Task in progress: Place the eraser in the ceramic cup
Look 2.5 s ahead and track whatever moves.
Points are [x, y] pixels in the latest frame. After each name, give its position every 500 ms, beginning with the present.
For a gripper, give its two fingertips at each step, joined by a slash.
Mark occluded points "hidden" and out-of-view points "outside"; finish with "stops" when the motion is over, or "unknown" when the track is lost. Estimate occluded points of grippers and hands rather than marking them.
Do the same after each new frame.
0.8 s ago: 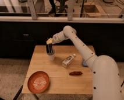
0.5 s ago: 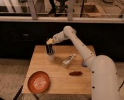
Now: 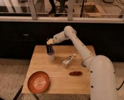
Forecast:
robot's right gripper: [48, 45]/[48, 45] [47, 46]/[47, 46] [48, 46]/[47, 46] [49, 47]/[48, 47] [49, 48]/[48, 49] [49, 48]/[46, 50]

